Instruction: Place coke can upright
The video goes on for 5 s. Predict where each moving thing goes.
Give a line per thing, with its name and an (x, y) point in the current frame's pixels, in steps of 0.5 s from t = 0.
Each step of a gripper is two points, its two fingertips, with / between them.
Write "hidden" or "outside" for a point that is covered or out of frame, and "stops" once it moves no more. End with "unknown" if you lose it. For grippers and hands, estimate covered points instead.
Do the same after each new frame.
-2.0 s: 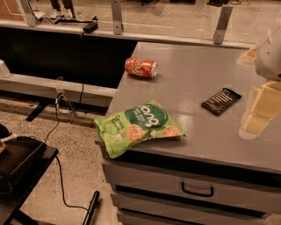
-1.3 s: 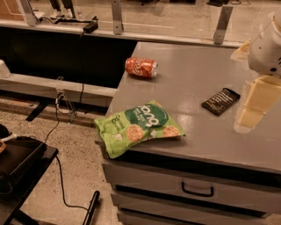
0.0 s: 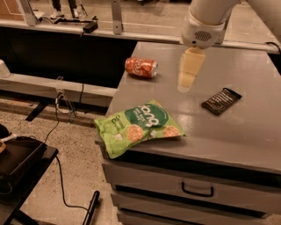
red coke can: (141, 68) (141, 68) (141, 68) (141, 68) (141, 68) (141, 68) (141, 68) (141, 68) (144, 70) (148, 75) (152, 79)
robot gripper: (183, 89)/(182, 42) (165, 87)/(167, 44) (150, 85)/(154, 46) (143, 85)/(147, 47) (137, 84)/(141, 49) (131, 87)/(135, 53) (126, 89)/(131, 56) (126, 91)/(131, 58) (129, 91)/(133, 62) (133, 90)/(137, 67) (138, 89)/(140, 71)

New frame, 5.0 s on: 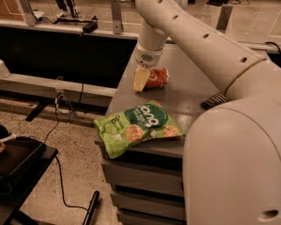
red coke can: (152, 79) (160, 73) (167, 65) (163, 65) (160, 65) (155, 64) (150, 63) (148, 63) (148, 67) (148, 71) (148, 74)
robot gripper: (138, 89)/(140, 71) (144, 82)/(147, 65) (150, 71)/(154, 55) (147, 69)/(151, 53) (144, 69)/(149, 53) (142, 64)/(147, 49) (140, 62)/(146, 46) (138, 61)/(144, 45) (138, 63)/(144, 49) (138, 65)/(144, 54) (138, 68)/(144, 57)

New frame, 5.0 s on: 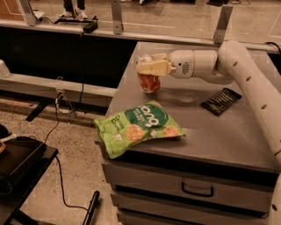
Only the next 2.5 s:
red coke can: (148, 74) (150, 75) (151, 76) (155, 78) stops
robot gripper: (138, 68)/(144, 57) (139, 69)/(146, 58) (140, 70)/(147, 59) (146, 75)/(153, 57) (154, 73)/(161, 50) (159, 70)/(165, 46)

